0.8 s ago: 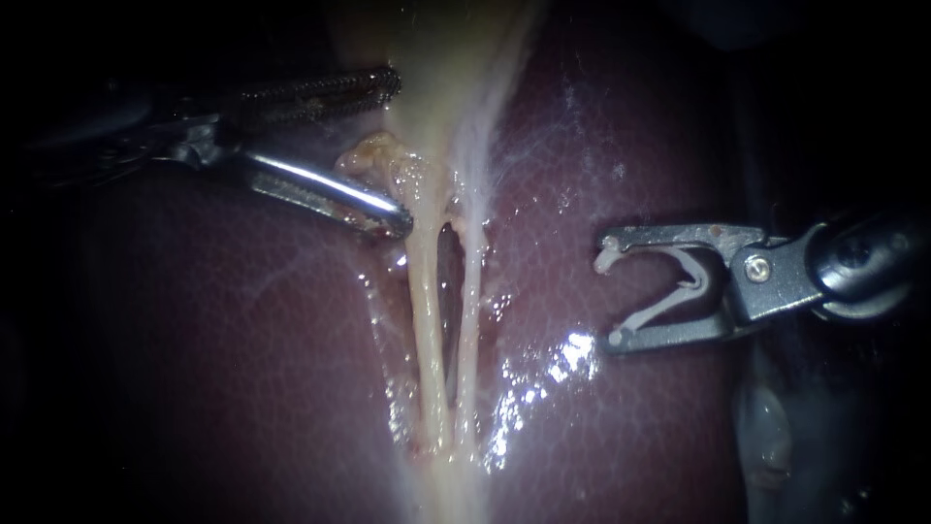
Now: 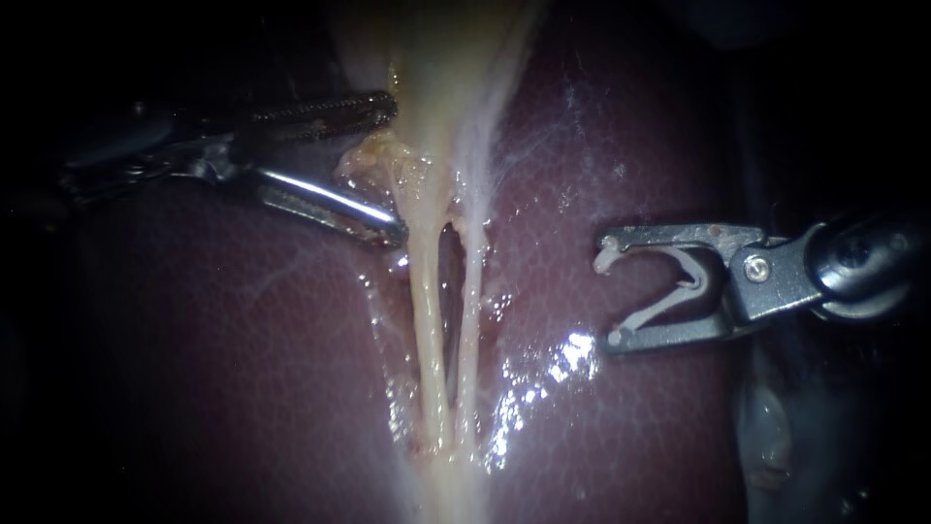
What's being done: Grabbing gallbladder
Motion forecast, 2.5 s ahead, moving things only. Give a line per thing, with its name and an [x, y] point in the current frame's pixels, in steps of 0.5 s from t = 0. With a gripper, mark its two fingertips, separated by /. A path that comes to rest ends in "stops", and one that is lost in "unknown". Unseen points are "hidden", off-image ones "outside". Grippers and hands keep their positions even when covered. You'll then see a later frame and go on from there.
yellow-green gallbladder: [436, 87] [442, 87] [444, 89] [444, 88] [431, 79] [413, 70]
left gripper: [393, 106]/[403, 234] [403, 125]/[415, 230] [408, 154]/[412, 201] [405, 167]/[404, 179] [367, 135]/[365, 147] [323, 98]/[320, 111]

